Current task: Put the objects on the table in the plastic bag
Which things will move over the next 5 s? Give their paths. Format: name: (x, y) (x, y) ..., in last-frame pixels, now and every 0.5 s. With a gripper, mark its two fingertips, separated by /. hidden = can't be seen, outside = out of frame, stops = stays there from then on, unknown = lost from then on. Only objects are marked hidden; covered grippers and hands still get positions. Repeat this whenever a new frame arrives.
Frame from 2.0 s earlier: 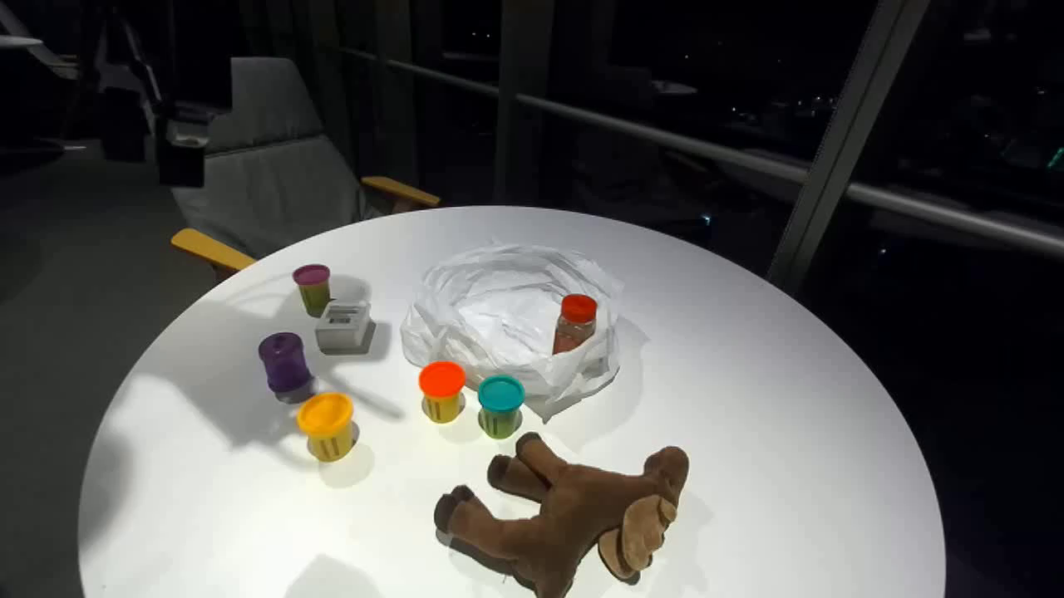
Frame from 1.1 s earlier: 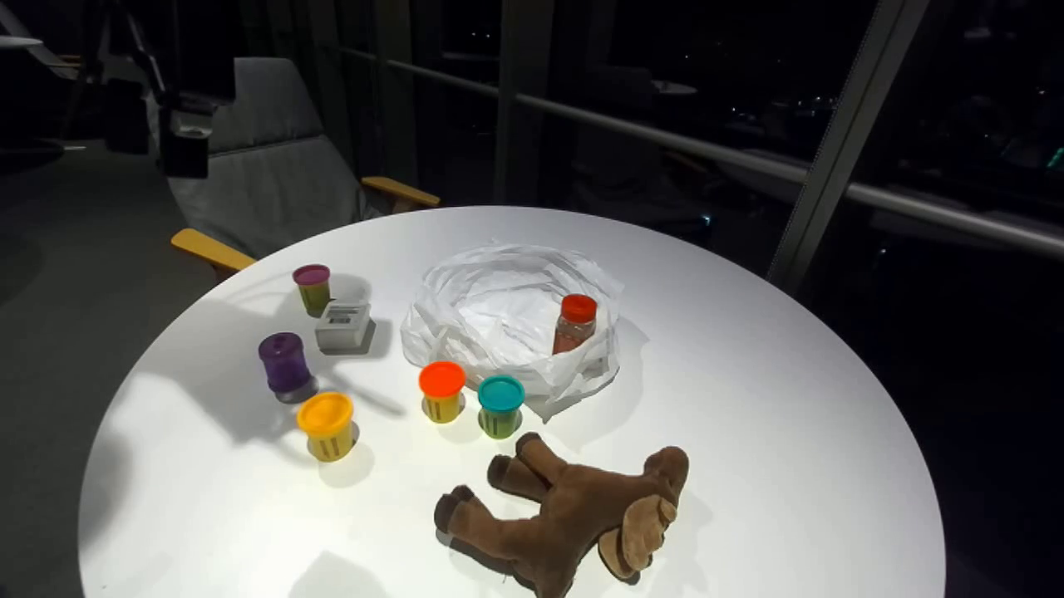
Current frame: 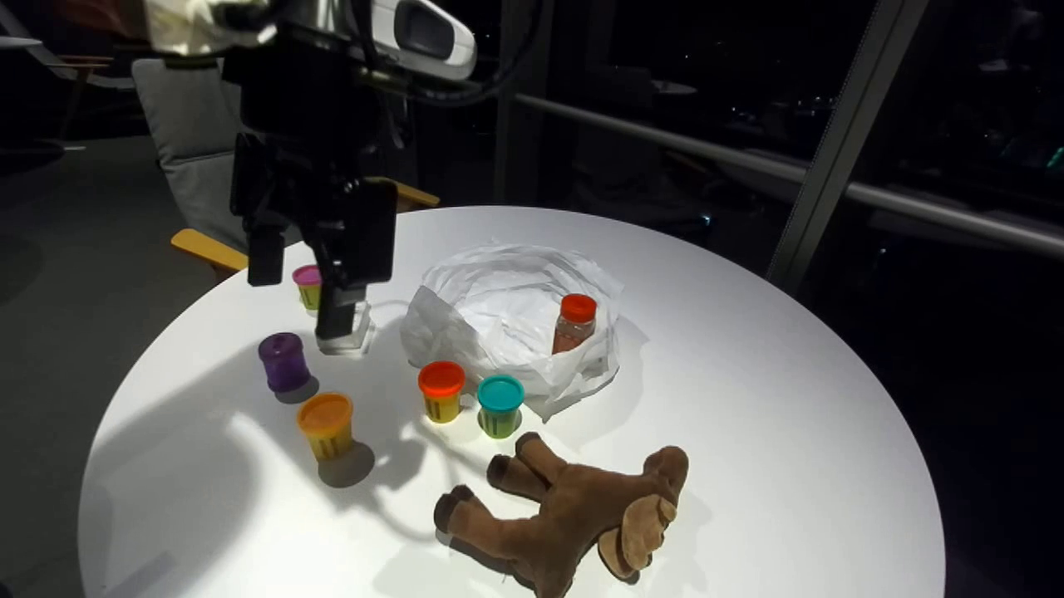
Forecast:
yellow tub with red lid: (442, 392) (442, 392) (442, 392) (442, 392) (442, 393) (444, 397) (410, 354) (387, 255) (426, 223) (477, 252) (507, 272)
gripper: (336, 331)/(270, 285) (337, 395)/(280, 338) (380, 403)/(330, 352) (428, 405)/(380, 361) (452, 403)/(406, 361) (455, 408)/(430, 384) (430, 391)/(403, 370) (392, 241)/(365, 225) (440, 229)/(417, 213) (495, 263)/(474, 249) (520, 292)/(501, 279)

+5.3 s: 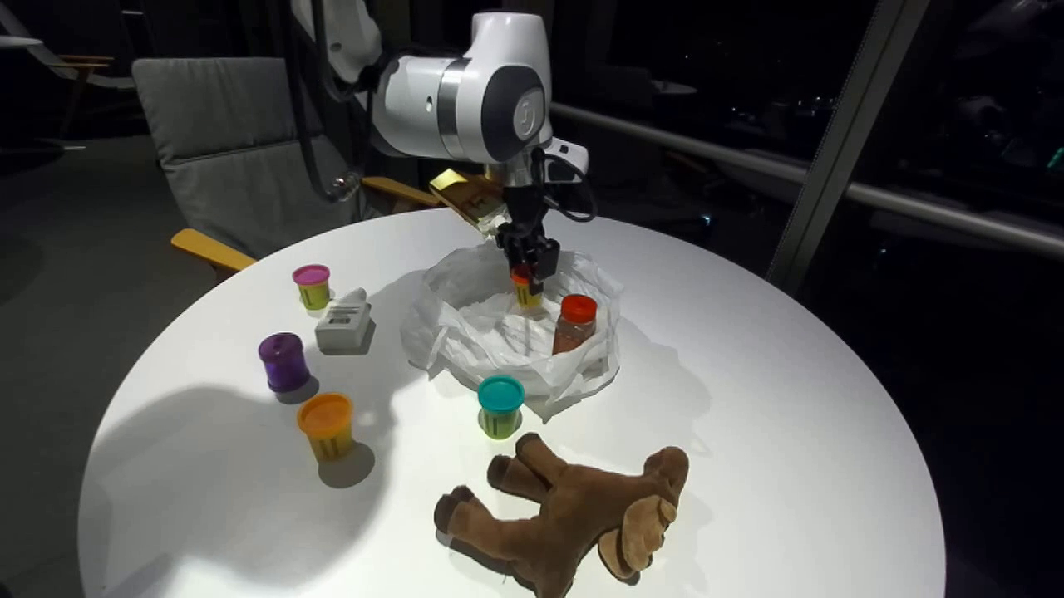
yellow tub with orange lid: (327, 427) (327, 427) (327, 427) (327, 427) (327, 427) (327, 427) (327, 427) (328, 427) (329, 428) (334, 415) (344, 386)
gripper: (537, 293)/(519, 279) (560, 297)/(530, 271) (543, 265)/(509, 237) (497, 287)/(451, 257) (380, 390)/(329, 346) (248, 481)/(197, 420) (277, 445)/(217, 397) (324, 448)/(264, 404) (347, 435)/(289, 395) (361, 438)/(328, 415) (369, 410)/(340, 392)

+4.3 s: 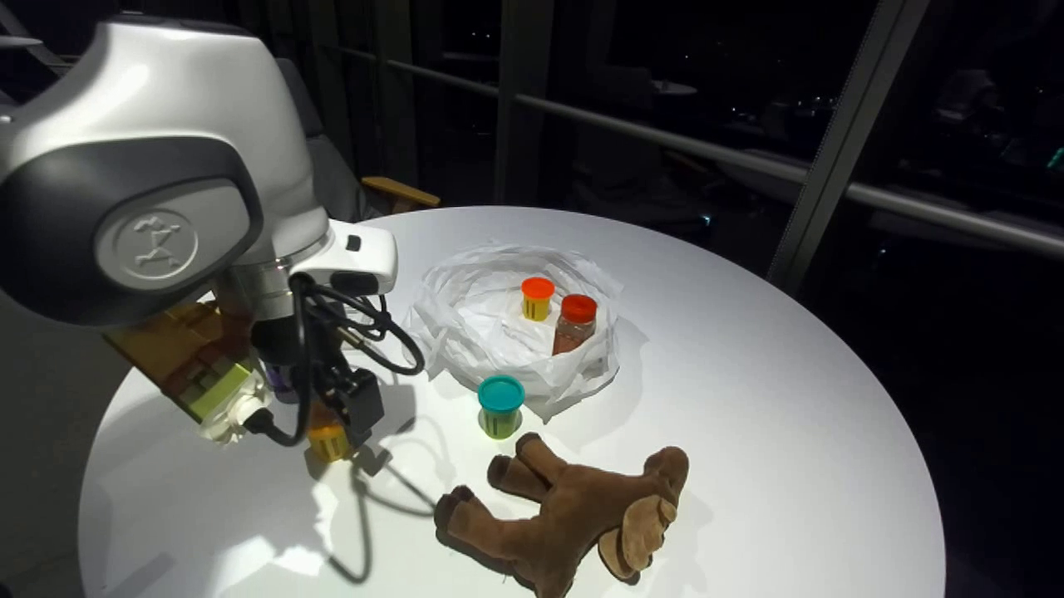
yellow tub with orange lid: (329, 429) (340, 400) (363, 363) (407, 317) (451, 270) (469, 267) (478, 279) (482, 290) stops
gripper: (358, 438)/(309, 404) (360, 442)/(332, 422) (392, 317)/(364, 305) (409, 239)/(385, 228) (471, 272)/(451, 259) (493, 265)/(475, 251) (496, 289)/(479, 275) (499, 302)/(483, 287) (498, 294)/(472, 271) (490, 261)/(453, 235) (484, 328)/(420, 311)

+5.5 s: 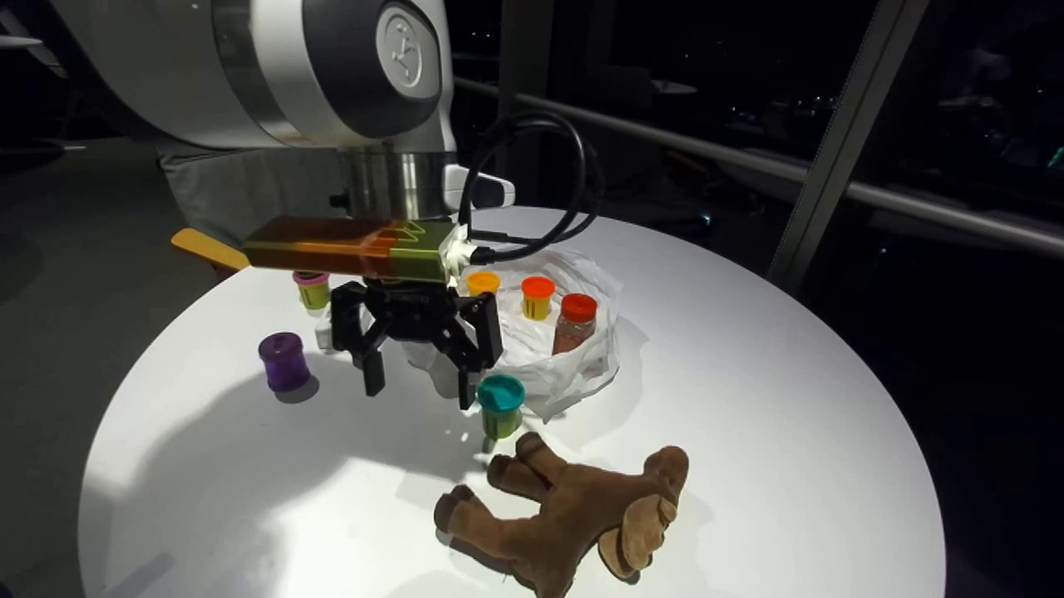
yellow tub with teal lid: (500, 407) (500, 407) (500, 407) (500, 407) (500, 407) (500, 407) (482, 366) (463, 323) (468, 301) (496, 298) (523, 295)
gripper: (465, 404)/(380, 393) (491, 413)/(406, 397) (490, 410)/(414, 388) (514, 406)/(441, 385) (534, 408)/(462, 388) (532, 413)/(473, 396) (521, 418)/(481, 407) (498, 371)/(455, 359) (463, 276)/(426, 267) (486, 270)/(455, 262) (538, 285)/(509, 278)

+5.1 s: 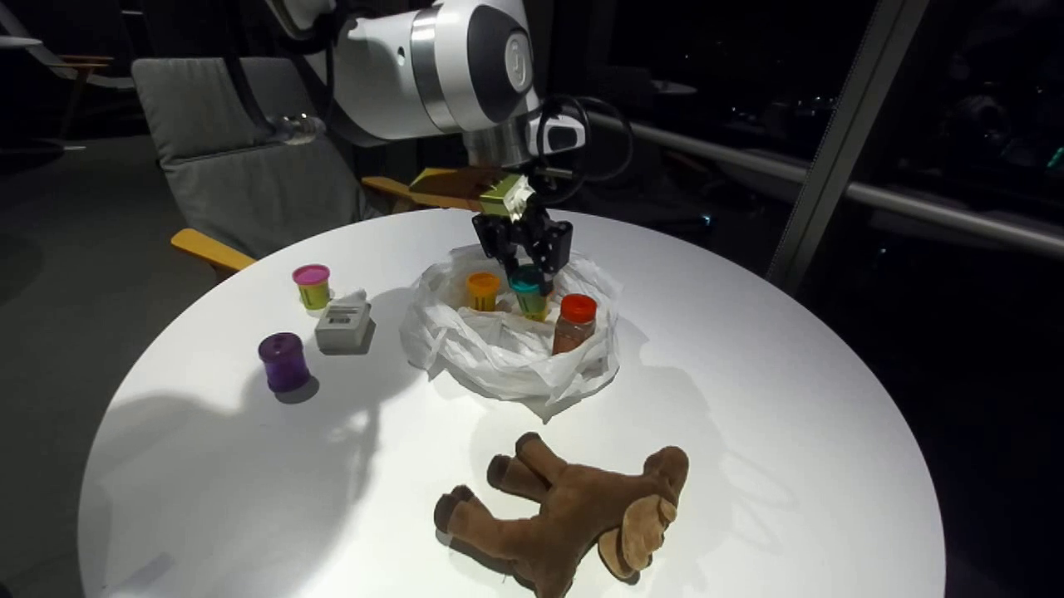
yellow tub with teal lid: (530, 294) (544, 308) (555, 321) stops
purple plastic container: (284, 362) (284, 362) (284, 362) (284, 362) (284, 362) (284, 362) (284, 362) (284, 362) (285, 363) (286, 364) (322, 325)
gripper: (547, 294)/(518, 287) (565, 316)/(537, 309) (579, 309)/(536, 297) (576, 262)/(529, 248) (477, 222)/(431, 200) (328, 311)/(282, 278) (261, 350)/(208, 317) (284, 362)/(227, 336) (287, 371)/(230, 347) (310, 362)/(266, 343) (321, 360)/(293, 348)

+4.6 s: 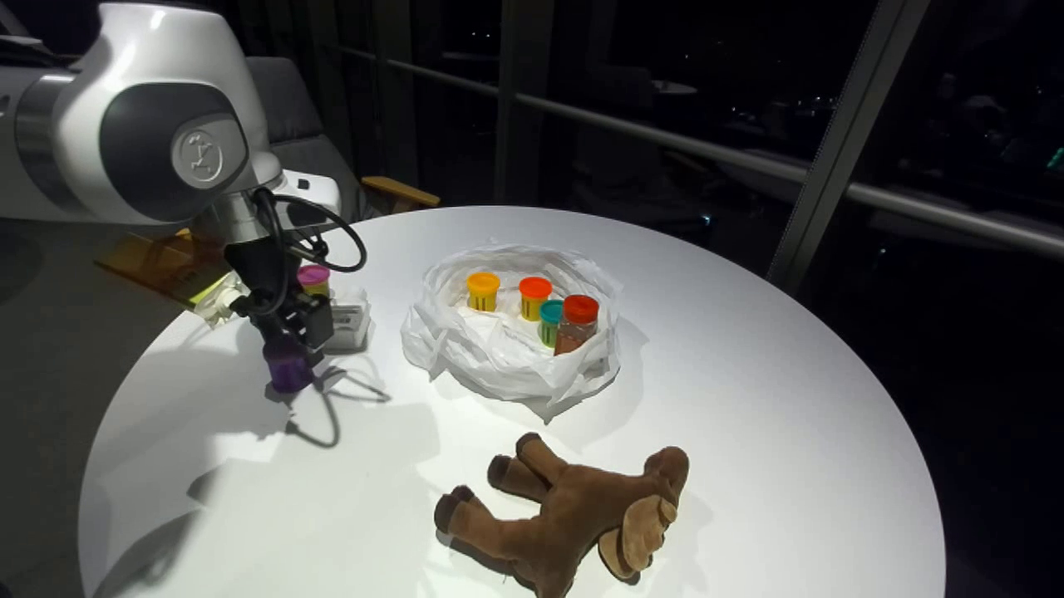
purple plastic container: (286, 364) (331, 316) (376, 268) (419, 247) (459, 281) (484, 316) (482, 337) stops
gripper: (313, 361)/(275, 344) (324, 357)/(296, 345) (373, 255)/(346, 244) (457, 242)/(432, 230) (501, 278)/(478, 263) (502, 323)/(482, 307) (504, 338)/(473, 313) (476, 274)/(436, 247) (345, 292)/(294, 267) (289, 308)/(228, 293) (291, 281)/(233, 269)

